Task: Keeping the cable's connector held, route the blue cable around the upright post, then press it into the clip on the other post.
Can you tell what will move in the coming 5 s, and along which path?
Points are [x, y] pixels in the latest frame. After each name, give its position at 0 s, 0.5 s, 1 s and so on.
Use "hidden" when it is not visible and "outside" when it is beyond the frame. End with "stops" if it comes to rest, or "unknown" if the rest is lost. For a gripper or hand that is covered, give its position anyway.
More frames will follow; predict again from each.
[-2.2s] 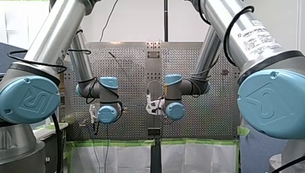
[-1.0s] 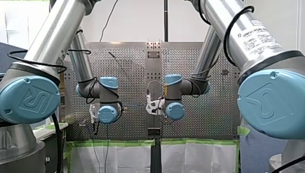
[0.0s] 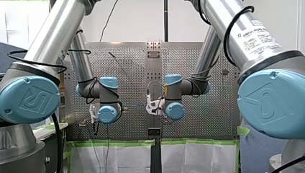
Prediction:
robot's left gripper: [120, 106] [120, 106] [120, 106] [120, 106] [120, 106] [120, 106] [120, 106] [120, 106] [120, 106] [119, 96] [114, 95]
robot's right gripper: [164, 102] [164, 102] [164, 102] [164, 102] [164, 102] [164, 102] [164, 102] [162, 106] [161, 119] stops

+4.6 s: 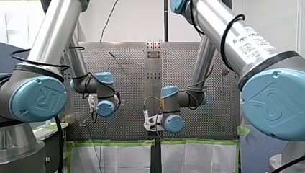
thin blue cable: [112, 126] [111, 124] [110, 114] [110, 103] [109, 94] [104, 88] [100, 86] [96, 83] [95, 86] [94, 90] [96, 93]
robot's left gripper: [117, 95] [113, 93] [109, 79] [110, 61] [107, 48] [105, 37] [99, 20] [97, 31] [97, 39] [98, 55] [102, 63]
robot's right gripper: [161, 119] [162, 117] [160, 96] [158, 78] [158, 55] [155, 47] [154, 40] [154, 41] [151, 40] [151, 47] [150, 54]

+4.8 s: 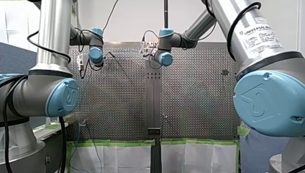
thin blue cable: [96, 92] [97, 95] [99, 97] [101, 100] [104, 101] [112, 102] [112, 105] [113, 107] [114, 108] stops
robot's left gripper: [100, 63] [102, 60] [104, 63] [107, 69] [107, 69] [108, 62] [107, 69] stops
robot's right gripper: [151, 51] [151, 60] [152, 70] [152, 77] [152, 84] [152, 86] [152, 93] [153, 108] [153, 121] [157, 134] [163, 142]

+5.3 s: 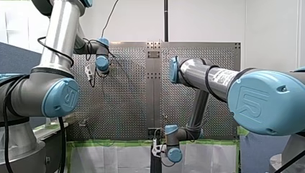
robot's right gripper: [166, 147] [171, 150] [175, 149] [176, 136] [179, 138] [180, 132] [183, 138] [184, 140] stops

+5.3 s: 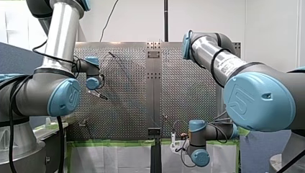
robot's left gripper: [102, 75] [102, 80] [100, 79] [101, 74] [100, 76] [101, 75] [102, 74] [104, 72] [99, 64] [95, 52] [88, 30]

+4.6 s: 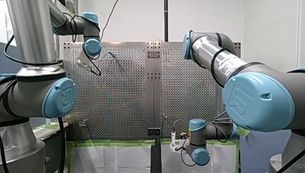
robot's left gripper: [93, 48] [89, 27] [96, 26] [102, 42] [105, 52] [106, 51] [105, 48] [105, 48] [106, 48] [106, 47] [113, 46]
robot's right gripper: [185, 138] [183, 138] [183, 138] [184, 138] [184, 139] [184, 138] [185, 138] [185, 132] stops

